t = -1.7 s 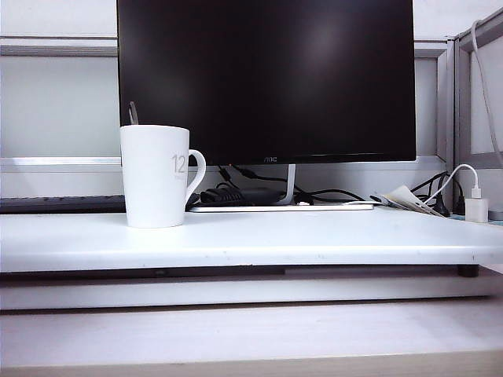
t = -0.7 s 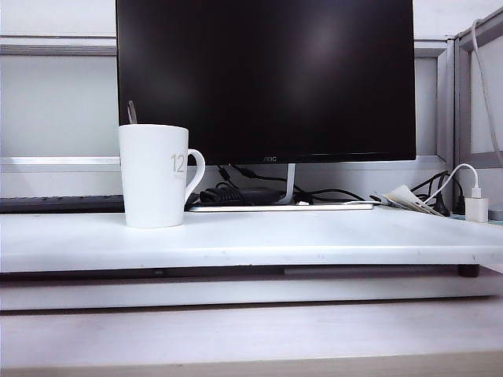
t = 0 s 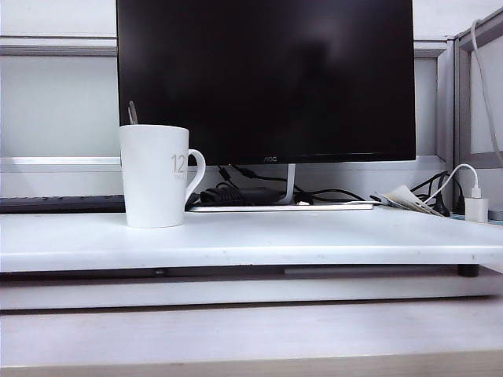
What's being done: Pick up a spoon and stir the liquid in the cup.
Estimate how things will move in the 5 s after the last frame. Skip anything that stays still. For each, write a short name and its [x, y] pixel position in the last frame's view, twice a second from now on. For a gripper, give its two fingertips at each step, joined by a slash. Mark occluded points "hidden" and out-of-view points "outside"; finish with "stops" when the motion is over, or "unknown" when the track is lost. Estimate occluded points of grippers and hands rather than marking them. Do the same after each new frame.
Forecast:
metal spoon: [146, 163] [146, 163] [146, 163] [146, 163] [146, 163] [146, 163] [154, 147] [170, 120] [168, 120] [156, 124] [163, 124]
robot's left gripper: outside [63, 107]/[120, 95] [41, 116]/[100, 114] [27, 127]/[86, 129] [66, 83]/[119, 76] [81, 91]/[130, 78] [79, 94]/[128, 82] [102, 125]/[149, 116] [107, 133]/[154, 124] stops
robot's right gripper: outside [194, 17]/[226, 52] [131, 52]/[164, 83] [108, 111]/[144, 124] [105, 111]/[140, 119] [104, 117]/[119, 120] [120, 116]/[121, 116] [160, 58]/[161, 59] [156, 74]/[157, 74] [156, 99]/[157, 99] [141, 56]/[142, 57]

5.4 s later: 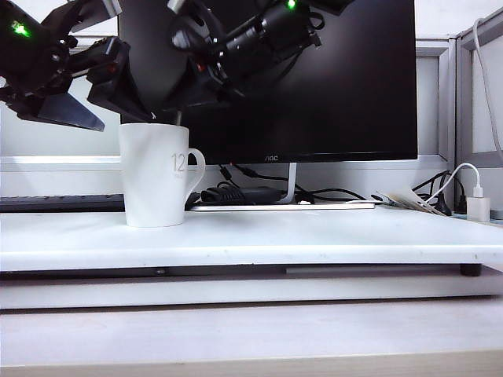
metal spoon: [171, 152] [157, 139] [158, 145] [153, 130] [162, 160] [149, 163] stops
robot's left gripper: [107, 130]/[154, 121] [105, 130]/[152, 125] [96, 131]/[143, 128] [96, 133]/[143, 130] [96, 134]/[143, 130] [96, 133]/[143, 131] [96, 130]/[143, 128] outside outside outside outside
robot's right gripper: [159, 106]/[160, 106] [139, 81]/[140, 82] [166, 111]/[167, 111] [144, 68]/[145, 69] [171, 113]/[172, 114] [138, 64]/[139, 65] [149, 72]/[150, 73] outside outside outside [465, 45]/[466, 46]

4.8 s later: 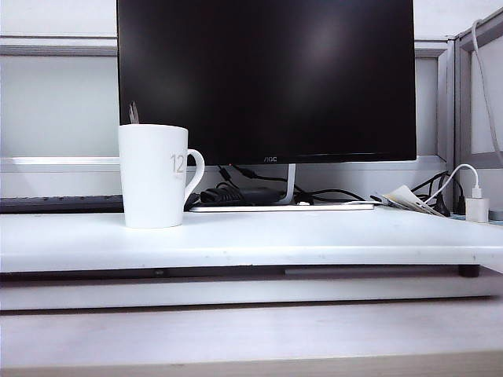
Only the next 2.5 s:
robot's right gripper: outside [470, 138]/[471, 139] [482, 183]/[483, 184] outside outside outside

